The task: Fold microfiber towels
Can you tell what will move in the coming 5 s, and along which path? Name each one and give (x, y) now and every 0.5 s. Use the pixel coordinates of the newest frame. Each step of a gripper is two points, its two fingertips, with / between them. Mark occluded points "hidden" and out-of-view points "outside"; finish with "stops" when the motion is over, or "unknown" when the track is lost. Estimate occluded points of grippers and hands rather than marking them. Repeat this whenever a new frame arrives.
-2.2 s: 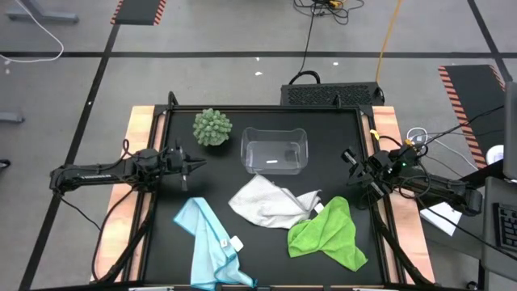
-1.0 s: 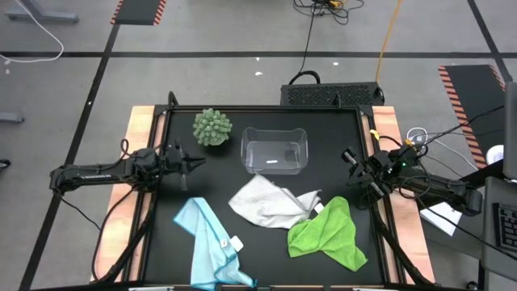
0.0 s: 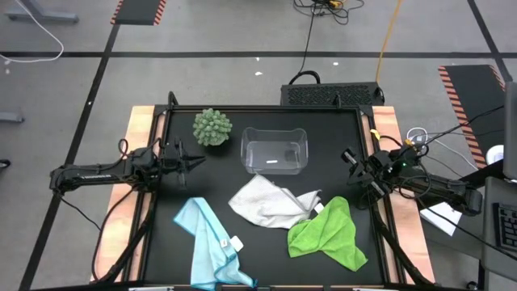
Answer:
left gripper: (205, 159)/(205, 158) (205, 160)/(205, 158) (204, 158)/(204, 156) (205, 162)/(205, 160) (206, 166)/(206, 164) (209, 172)/(209, 169) (215, 183)/(216, 176) (222, 193)/(224, 183) (233, 202)/(234, 190) (241, 200)/(241, 190) (243, 190)/(242, 184)
right gripper: (347, 184)/(346, 182) (343, 165)/(342, 163) (325, 157)/(325, 154) (314, 163)/(314, 161) (304, 169)/(304, 167) (298, 173)/(297, 171) stops

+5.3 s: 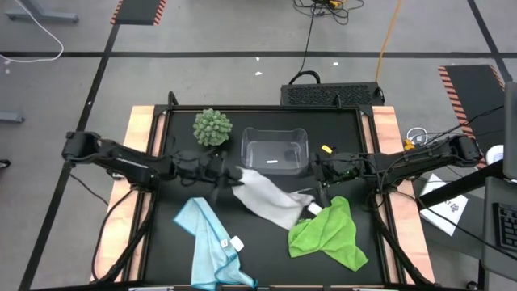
white microfiber towel: (270, 199) (269, 201) (268, 203) (265, 190) (261, 176) (260, 172) (261, 169) (262, 167) (259, 169) (263, 175) (267, 186)
left gripper: (244, 184)/(243, 181) (253, 188)/(252, 185) (262, 193)/(262, 188) (263, 177)/(262, 171) (262, 159)/(260, 152) (259, 152)/(256, 145) (258, 149)/(254, 141) (258, 147)/(254, 140) (258, 149)/(254, 141) (253, 156)/(251, 148) (248, 176)/(247, 169)
right gripper: (296, 178)/(296, 175) (292, 177)/(291, 174) (287, 176)/(286, 173) (286, 175)/(285, 173) (285, 175)/(285, 171) (285, 174)/(286, 161) (285, 174)/(287, 159) (284, 176)/(288, 161) (283, 173)/(283, 171) (297, 174)/(297, 172) (305, 182)/(304, 179)

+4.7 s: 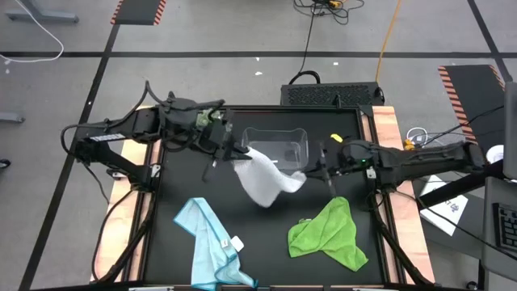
white microfiber towel: (265, 177) (268, 192) (271, 208) (266, 222) (267, 225) (271, 228) stops
left gripper: (251, 158)/(250, 151) (245, 188)/(244, 182) (239, 217)/(239, 212) (229, 243)/(233, 233) (225, 229)/(225, 214) (232, 227)/(233, 213) stops
right gripper: (303, 175)/(302, 172) (306, 187)/(305, 184) (309, 199)/(308, 196) (304, 218)/(301, 209) (308, 221)/(306, 216) (310, 240)/(309, 237) (308, 233)/(301, 222) (300, 215)/(294, 205) (292, 209)/(287, 198) (288, 207)/(287, 192) (288, 206)/(288, 193)

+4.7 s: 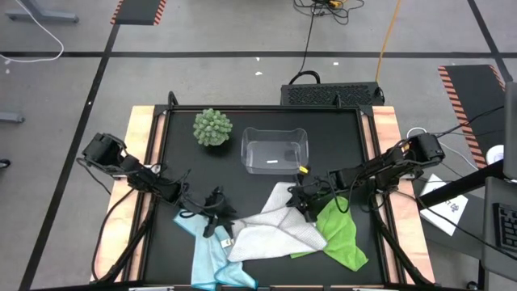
white microfiber towel: (274, 229) (274, 229) (274, 229) (274, 228) (277, 226) (278, 226) (278, 226) (278, 225) (279, 223) (279, 223) (275, 217)
left gripper: (234, 224)/(237, 213) (234, 224)/(237, 213) (234, 224)/(237, 213) (234, 225)/(237, 213) (236, 221)/(239, 208) (245, 215)/(252, 201) (256, 212)/(264, 200) (260, 212)/(269, 201) (263, 213)/(269, 202) (261, 211)/(263, 207) (253, 199)/(254, 197)
right gripper: (287, 205)/(288, 190) (289, 207)/(288, 194) (291, 207)/(288, 199) (286, 202)/(285, 199) (287, 193)/(286, 191) (285, 192)/(284, 190) (284, 192)/(284, 190) (284, 192)/(283, 189) (283, 191)/(282, 188) (283, 190)/(282, 188) (284, 186)/(283, 184)

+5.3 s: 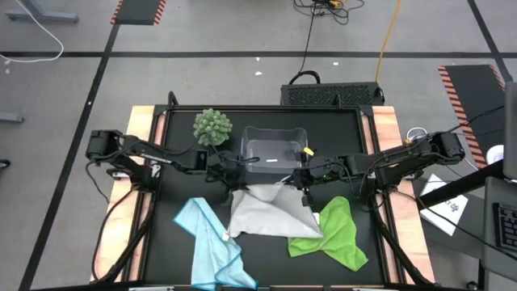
left gripper: (247, 190)/(249, 188) (245, 194)/(247, 191) (243, 199)/(245, 193) (241, 203)/(243, 196) (239, 204)/(242, 197) (238, 205)/(241, 197) (238, 205)/(241, 197) (239, 206)/(242, 197) (240, 206)/(244, 197) (245, 201)/(248, 192) (246, 204)/(250, 195)
right gripper: (285, 184)/(284, 181) (283, 189)/(282, 184) (281, 195)/(279, 188) (279, 200)/(277, 191) (276, 203)/(275, 196) (274, 205)/(274, 199) (274, 208)/(274, 201) (271, 210)/(271, 203) (269, 211)/(269, 205) (266, 213)/(266, 208) (264, 214)/(264, 209)

